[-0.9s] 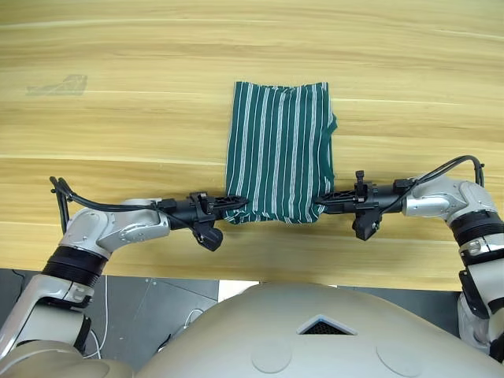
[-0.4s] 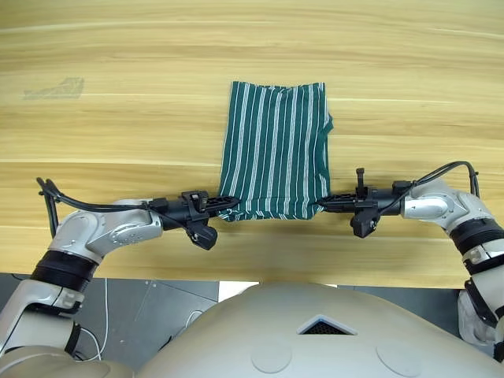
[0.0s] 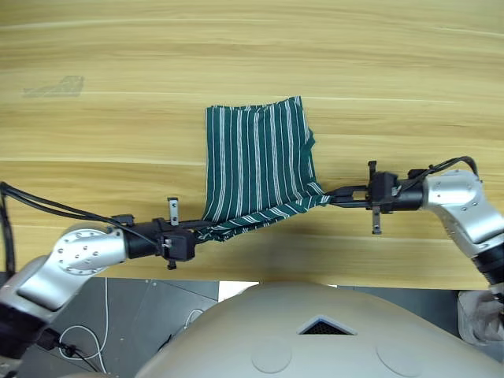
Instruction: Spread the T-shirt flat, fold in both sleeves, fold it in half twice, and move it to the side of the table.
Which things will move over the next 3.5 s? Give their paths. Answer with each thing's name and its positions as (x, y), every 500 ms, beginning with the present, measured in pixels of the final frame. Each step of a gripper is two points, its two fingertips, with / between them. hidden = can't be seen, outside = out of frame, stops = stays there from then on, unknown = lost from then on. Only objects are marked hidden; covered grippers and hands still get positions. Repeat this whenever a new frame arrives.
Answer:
green striped T-shirt: (260, 168) (266, 189) (273, 170) (252, 146) (235, 128) (245, 122) (315, 103) (440, 111)
left gripper: (215, 224)/(213, 232) (202, 221)/(200, 235) (224, 139)/(225, 146) (207, 115)/(217, 129) (163, 77)/(187, 93) (52, 5)/(102, 5) (98, 26)/(141, 29) (111, 37)/(152, 42)
right gripper: (321, 195)/(322, 201) (333, 185)/(334, 193) (328, 141)/(328, 147) (329, 109)/(324, 118) (312, 88)/(304, 98) (247, 97)/(244, 113) (329, 86)/(322, 99) (465, 106)/(449, 113)

